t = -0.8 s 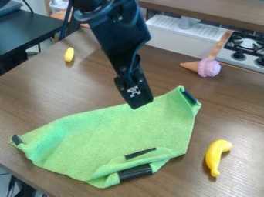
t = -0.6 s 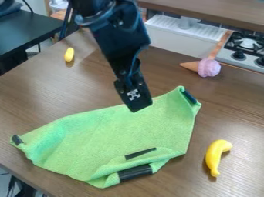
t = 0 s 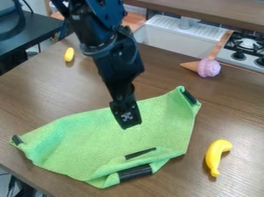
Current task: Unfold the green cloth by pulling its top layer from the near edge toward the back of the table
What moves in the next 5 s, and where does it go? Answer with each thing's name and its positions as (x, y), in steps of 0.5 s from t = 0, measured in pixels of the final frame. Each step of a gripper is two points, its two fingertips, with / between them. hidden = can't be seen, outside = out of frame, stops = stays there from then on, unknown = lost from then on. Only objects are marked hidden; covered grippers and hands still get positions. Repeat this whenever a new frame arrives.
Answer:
black robot gripper: (132, 126)/(127, 115) (124, 147)/(120, 133) (125, 161)/(122, 146) (134, 171)/(131, 155) (143, 176)/(139, 160) (148, 176)/(144, 164) (148, 172)/(145, 166) (147, 168)/(145, 164) (146, 163)/(144, 159) (142, 154)/(140, 152) (130, 133)/(128, 131)

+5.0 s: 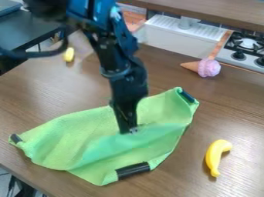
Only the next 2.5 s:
green cloth: (113, 137) (112, 134) (110, 126) (108, 120) (106, 116) (105, 115)
black robot gripper: (130, 133)/(128, 131) (117, 107)/(116, 105) (108, 85)/(106, 83) (101, 67)/(99, 65) (100, 56)/(98, 55) (102, 57)/(101, 55)

